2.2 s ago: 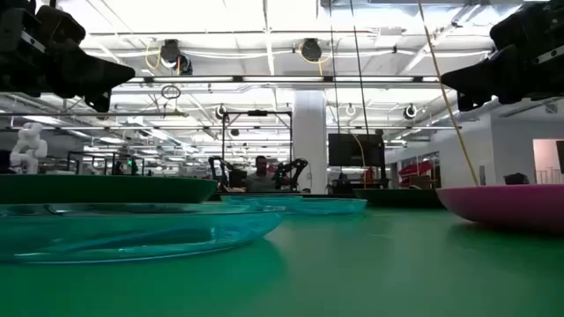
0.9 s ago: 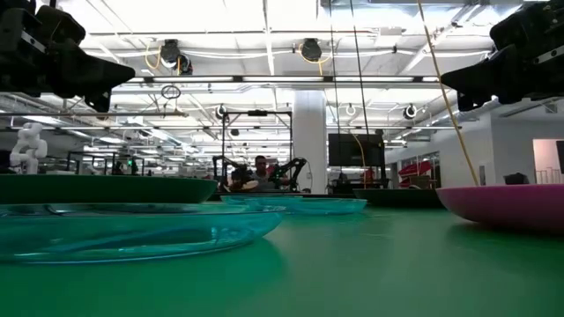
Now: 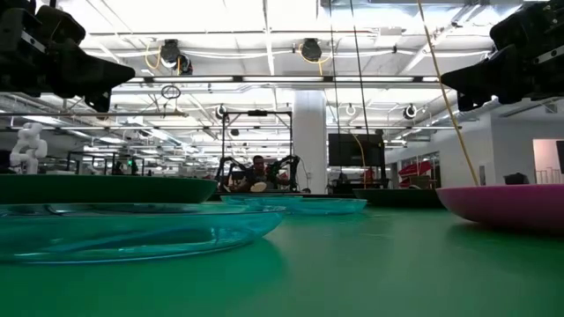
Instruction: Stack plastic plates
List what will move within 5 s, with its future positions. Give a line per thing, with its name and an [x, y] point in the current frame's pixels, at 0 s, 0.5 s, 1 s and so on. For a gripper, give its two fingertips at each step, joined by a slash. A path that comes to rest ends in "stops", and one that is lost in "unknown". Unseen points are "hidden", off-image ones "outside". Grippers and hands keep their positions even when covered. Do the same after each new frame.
opaque pink plate: [542, 209] [542, 209] [542, 209] [542, 209] [542, 209] [542, 209] [542, 209] [542, 209] [542, 209] [534, 209] [520, 210]
robot's left gripper: [132, 73]/[131, 73] [132, 73]/[131, 72] [132, 73]/[131, 72] [132, 73]/[131, 72] [132, 73]/[131, 73] [132, 73]/[131, 72] [132, 72]/[131, 72] [131, 57]/[131, 57] [129, 32]/[129, 31] [143, 41]/[142, 40] [142, 42]/[142, 42]
robot's right gripper: [442, 88]/[442, 88] [442, 88]/[442, 88] [443, 87]/[443, 87] [440, 74]/[440, 74] [416, 5]/[416, 5] outside outside [439, 46]/[439, 46] [534, 93]/[536, 94] outside outside

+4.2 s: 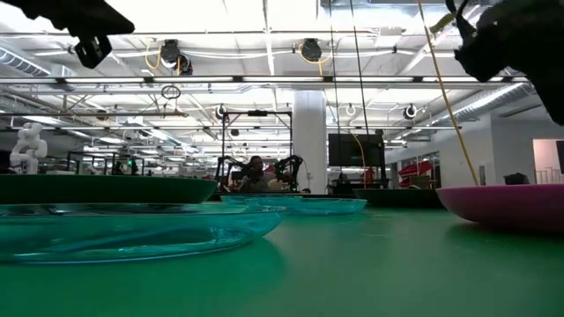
opaque pink plate: [542, 209] [528, 209] [515, 210] [488, 202] [409, 159] [330, 116] [263, 105] [240, 114] [229, 100] [220, 83] [210, 66]
robot's left gripper: [135, 30]/[135, 29] [142, 42]/[142, 42] [142, 42]/[142, 41] [140, 41]/[140, 40] [149, 64]/[149, 54] [149, 72]/[152, 59] [164, 89]/[181, 54] [169, 112]/[190, 80] [181, 114]/[190, 102] [180, 111]/[182, 109] [155, 81]/[157, 79]
robot's right gripper: [562, 114]/outside outside outside outside [465, 128]/[465, 128] [385, 112]/[385, 112] [322, 125]/[323, 125] [302, 133]/[303, 133] [302, 134]/[303, 135] [296, 126]/[307, 134] [289, 96]/[310, 118]

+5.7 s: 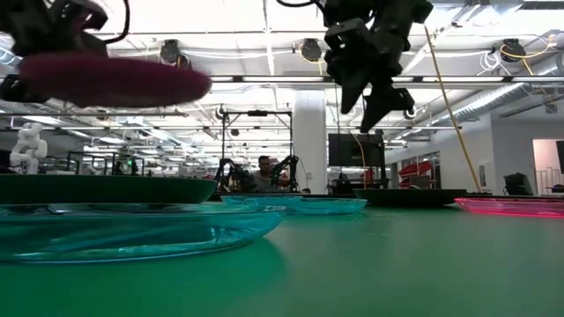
opaque pink plate: [115, 81] [103, 136] [99, 159] hidden hidden hidden hidden hidden hidden hidden hidden
black plate: [410, 197] [410, 197] [410, 197] [410, 197] [410, 197] [410, 197] [410, 197] [410, 197] [408, 197] [399, 197] [371, 188]
robot's left gripper: [87, 105]/[88, 104] [78, 131]/[78, 130] [79, 148]/[81, 148] [80, 163]/[82, 162] [72, 178]/[80, 178] [65, 181]/[81, 179] [68, 177]/[85, 173] [104, 152]/[120, 145] [107, 150]/[123, 142] [108, 150]/[125, 143] [126, 146]/[144, 138]
robot's right gripper: [346, 114]/[363, 130] [347, 115]/[364, 131] [357, 124]/[373, 137] [370, 137]/[385, 144] [380, 145]/[396, 149] [410, 165]/[426, 166] [418, 169]/[436, 169] [427, 178]/[445, 178] [443, 193]/[456, 194] [440, 192]/[440, 192] [414, 181]/[414, 181]

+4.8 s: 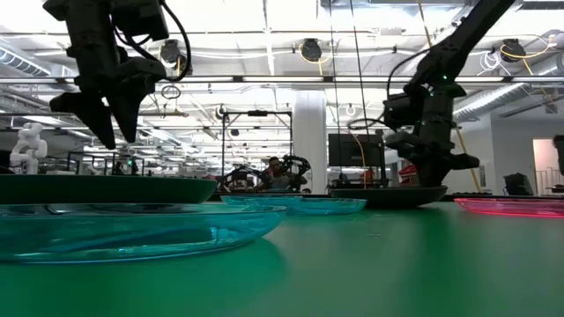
black plate: [389, 197] [345, 174] [318, 147] [291, 119] [272, 100] [266, 98] [263, 102] [252, 97] [206, 83] [146, 100] [110, 137]
robot's left gripper: [116, 149]/[134, 141] [143, 133]/[163, 122] [160, 114]/[191, 93] [185, 100]/[213, 73] [204, 93]/[228, 63] [212, 87]/[223, 75] [214, 96]/[219, 91] [200, 105]/[201, 104] [164, 91]/[164, 90] [112, 104]/[113, 104] [93, 134]/[93, 133]
robot's right gripper: [431, 190]/[432, 190] [387, 164]/[388, 164] [348, 131]/[348, 131] [332, 120]/[332, 120] [319, 112]/[319, 112] [319, 113]/[319, 113] [317, 112]/[318, 112] [309, 103]/[318, 111] [312, 100]/[336, 121] [332, 112]/[357, 130] [334, 108]/[355, 127]

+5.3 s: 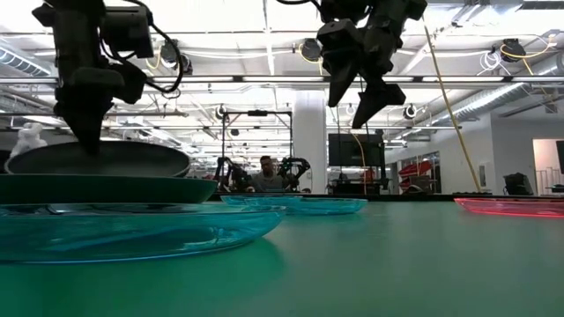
black plate: [98, 164] [93, 178] stops
translucent blue plate: [311, 206] [311, 206] [311, 206] [309, 206] [291, 187] [258, 146] [225, 104] [208, 93] [200, 96] [196, 102] [186, 108]
robot's left gripper: [95, 153]/[96, 153] [94, 155]/[100, 152] [117, 130]/[125, 125] [121, 125]/[129, 119] [120, 125]/[129, 119] [120, 125]/[129, 119] [133, 99]/[142, 91] [136, 89]/[153, 72] [150, 93]/[175, 69] [161, 95]/[167, 90] [158, 96]/[158, 96]
robot's right gripper: [333, 108]/[354, 126] [336, 154]/[357, 164] [346, 195]/[359, 198] [347, 200]/[347, 200] [342, 181]/[343, 181] [327, 137]/[327, 137] [282, 111]/[282, 111] [268, 122]/[268, 122] [258, 117]/[258, 117] [257, 116]/[257, 116] [254, 110]/[265, 123]

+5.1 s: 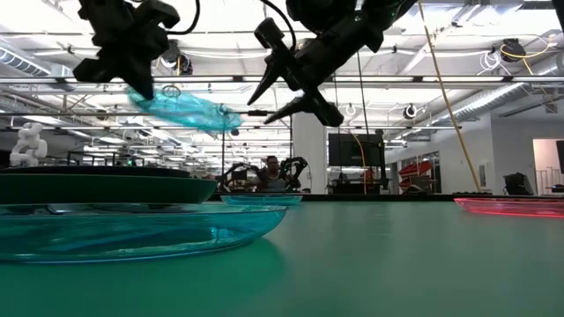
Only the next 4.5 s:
translucent blue plate: [184, 108] [115, 131] [100, 144] hidden hidden hidden hidden hidden hidden hidden
robot's left gripper: [152, 98]/[152, 98] [103, 114]/[103, 114] [100, 124]/[101, 124] [101, 133]/[102, 130] [105, 135]/[110, 130] stops
robot's right gripper: [253, 107]/[268, 125] [260, 105]/[288, 136] [264, 105]/[292, 136] [280, 96]/[308, 126] [405, 121]/[418, 128] [433, 127]/[417, 138] [467, 161]/[438, 171] [473, 189]/[448, 193] [467, 200]/[454, 201] [466, 199]/[465, 199]

